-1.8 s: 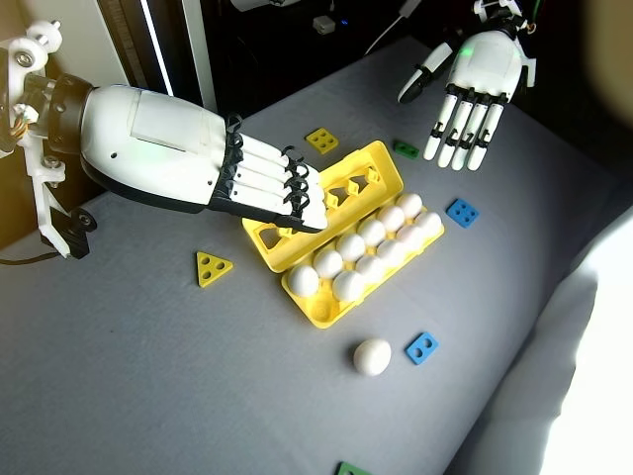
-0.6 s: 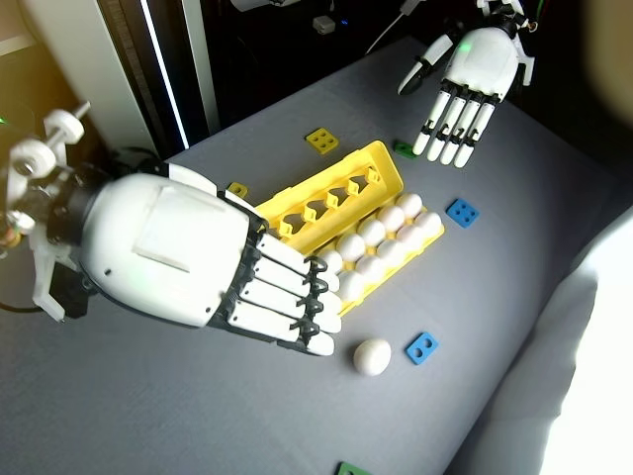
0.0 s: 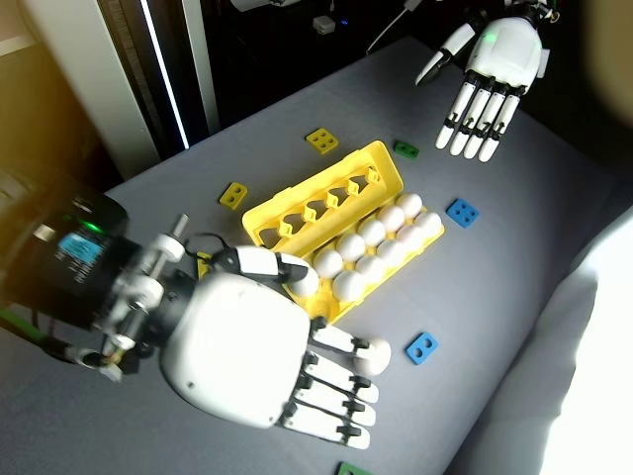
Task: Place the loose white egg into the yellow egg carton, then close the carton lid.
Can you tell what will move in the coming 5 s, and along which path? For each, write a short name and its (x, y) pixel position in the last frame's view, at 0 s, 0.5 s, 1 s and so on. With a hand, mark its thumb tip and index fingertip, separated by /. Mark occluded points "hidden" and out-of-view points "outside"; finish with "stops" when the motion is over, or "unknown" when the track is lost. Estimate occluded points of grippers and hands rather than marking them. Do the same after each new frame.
left robot hand: (308, 272)/(376, 352) (330, 307)/(408, 389) (348, 326)/(418, 399) (358, 329)/(419, 389) (367, 332)/(420, 380) (366, 331)/(412, 371) (365, 328)/(404, 370) (364, 327)/(400, 370) (364, 328)/(399, 370) (362, 336)/(392, 367) (364, 337)/(392, 362)
right robot hand: (416, 84)/(439, 147) (397, 78)/(407, 141) (385, 75)/(389, 139) (387, 78)/(390, 139) stops

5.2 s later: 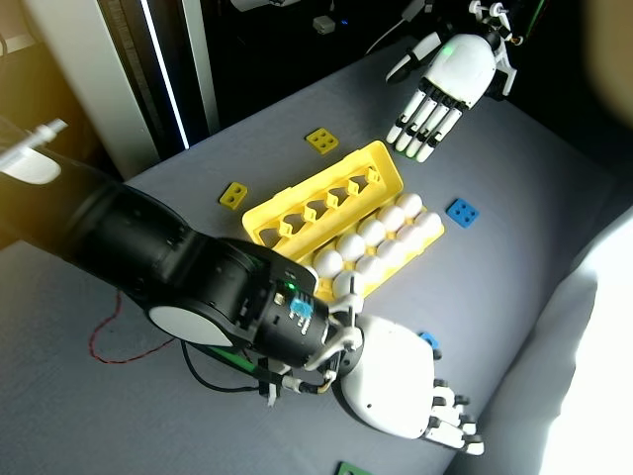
left robot hand: (366, 334)/(395, 359) (337, 281)/(368, 307) (317, 265)/(349, 291) (310, 274)/(340, 299) (309, 277)/(338, 302) (310, 277)/(346, 307) (320, 252)/(398, 311) (296, 218)/(374, 252) (237, 208)/(309, 224) (197, 197)/(311, 265) (185, 207)/(306, 283)
right robot hand: (387, 81)/(389, 142) (386, 81)/(389, 142) (386, 81)/(388, 142) (385, 81)/(388, 142) (384, 81)/(387, 142) (384, 81)/(386, 142) (384, 80)/(387, 142) (381, 78)/(385, 142) (372, 83)/(374, 143) (357, 87)/(357, 148) (352, 91)/(351, 152)

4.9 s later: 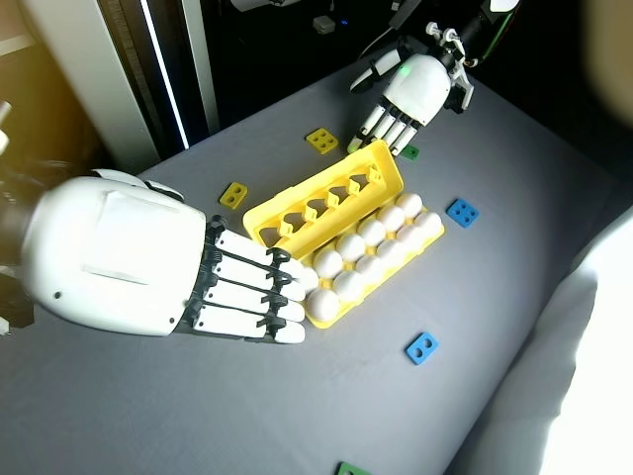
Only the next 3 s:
yellow egg carton lid: (323, 205) (356, 215) (366, 249) (367, 256) (366, 248) stops
left robot hand: (183, 200)/(304, 270) (195, 236)/(314, 335) (200, 226)/(319, 318) (201, 210)/(322, 288) (200, 194)/(320, 263) stops
right robot hand: (351, 91)/(350, 151) (356, 90)/(356, 153) (371, 103)/(378, 167) (376, 112)/(384, 173) (387, 74)/(396, 132) (391, 59)/(401, 117) (392, 56)/(399, 114)

